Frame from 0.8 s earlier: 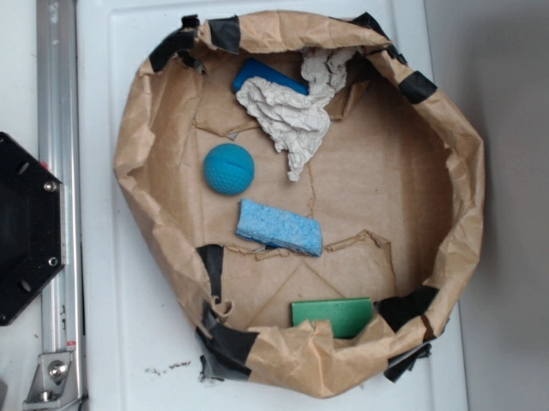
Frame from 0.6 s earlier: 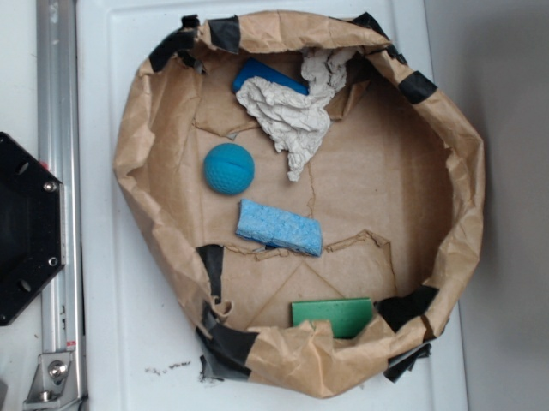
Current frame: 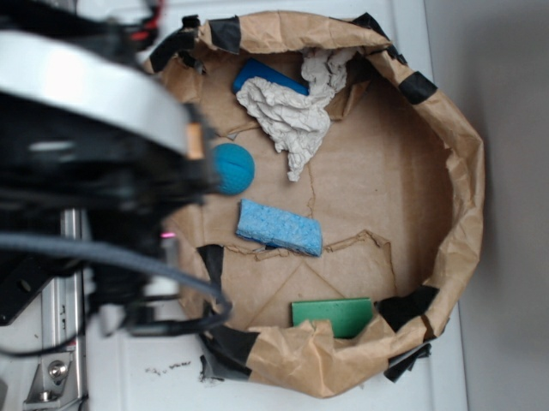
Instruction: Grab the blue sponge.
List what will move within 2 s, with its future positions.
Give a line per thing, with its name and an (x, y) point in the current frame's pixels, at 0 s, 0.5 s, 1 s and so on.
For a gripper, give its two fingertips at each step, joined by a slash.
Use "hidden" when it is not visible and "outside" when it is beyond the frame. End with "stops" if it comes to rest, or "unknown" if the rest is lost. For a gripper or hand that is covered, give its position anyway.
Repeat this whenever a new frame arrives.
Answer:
black robot gripper: (129, 120)/(124, 223) (282, 116)/(278, 198) (276, 164)/(270, 233) (269, 201)/(262, 248) (283, 209)/(276, 250)

